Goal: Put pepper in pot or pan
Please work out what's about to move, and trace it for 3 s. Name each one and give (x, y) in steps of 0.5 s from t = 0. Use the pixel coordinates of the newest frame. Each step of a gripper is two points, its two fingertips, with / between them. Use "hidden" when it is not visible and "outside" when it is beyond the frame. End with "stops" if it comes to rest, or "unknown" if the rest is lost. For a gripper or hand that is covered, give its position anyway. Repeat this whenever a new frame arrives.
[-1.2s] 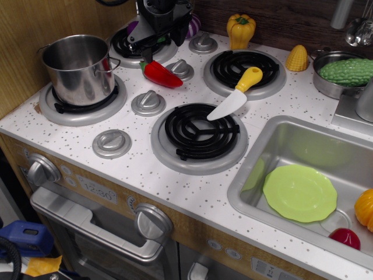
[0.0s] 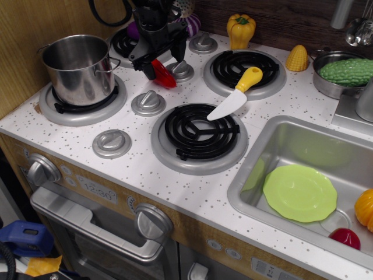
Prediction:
red chili pepper: (161, 73) (165, 73) (164, 68) (157, 49) (145, 26) (116, 12) (81, 19)
black robot gripper: (152, 79)/(180, 62) (156, 82)/(183, 64) (156, 79)/(174, 66) (146, 59)/(167, 49) (132, 34)/(156, 26) (102, 19)/(127, 13) (67, 26)/(94, 19)

